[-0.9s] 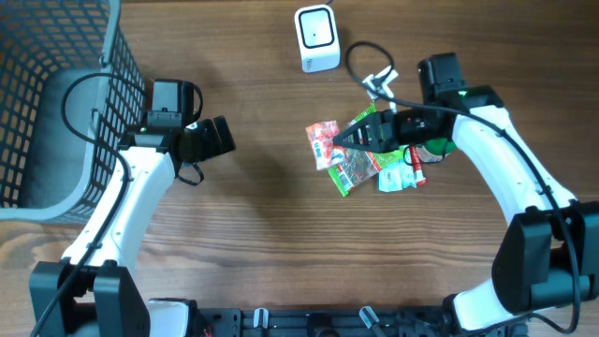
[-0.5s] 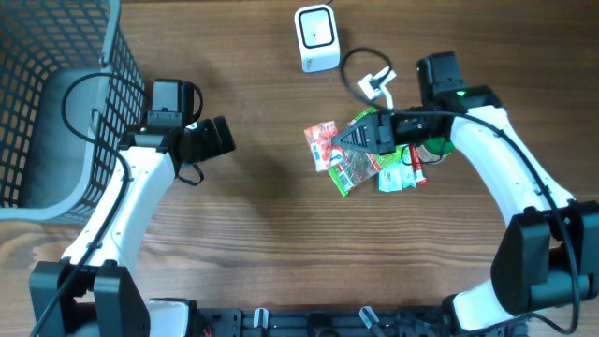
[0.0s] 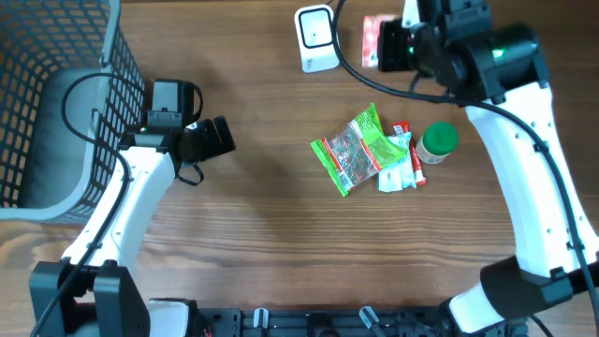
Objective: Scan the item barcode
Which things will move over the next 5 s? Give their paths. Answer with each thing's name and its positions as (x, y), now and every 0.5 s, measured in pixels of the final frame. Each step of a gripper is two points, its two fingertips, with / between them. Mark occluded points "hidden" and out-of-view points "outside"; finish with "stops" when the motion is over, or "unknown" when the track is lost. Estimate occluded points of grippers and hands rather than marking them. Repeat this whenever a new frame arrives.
small red and white packet: (380, 41) hidden hidden (370, 129) (366, 156) stops
left gripper: (224, 117)/(234, 148) (224, 117)/(234, 148) (224, 117)/(234, 148) (224, 117)/(234, 148) (224, 117)/(234, 148) (224, 117)/(234, 148) (224, 117)/(234, 148) (224, 117)/(234, 148) (212, 123)/(228, 149) (156, 150)/(199, 154) (114, 173)/(177, 159)
right gripper: (381, 64)/(382, 26) outside outside (368, 133)/(362, 102) (358, 146)/(352, 114) (375, 146)/(385, 116) (450, 154)/(522, 132) (453, 183)/(528, 167) (406, 180)/(460, 167) stops

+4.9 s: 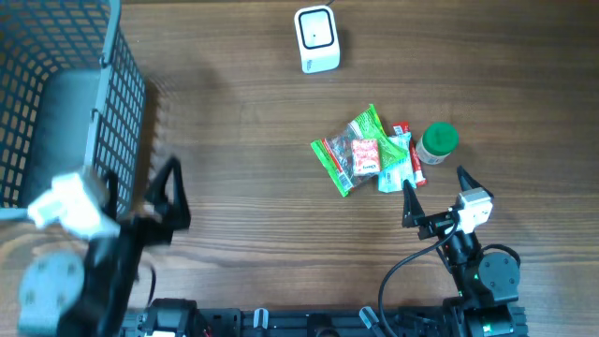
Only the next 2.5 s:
left gripper: (110, 172)/(175, 157) (127, 175)/(187, 164) (144, 177)/(199, 170) (153, 178)/(206, 174) stops

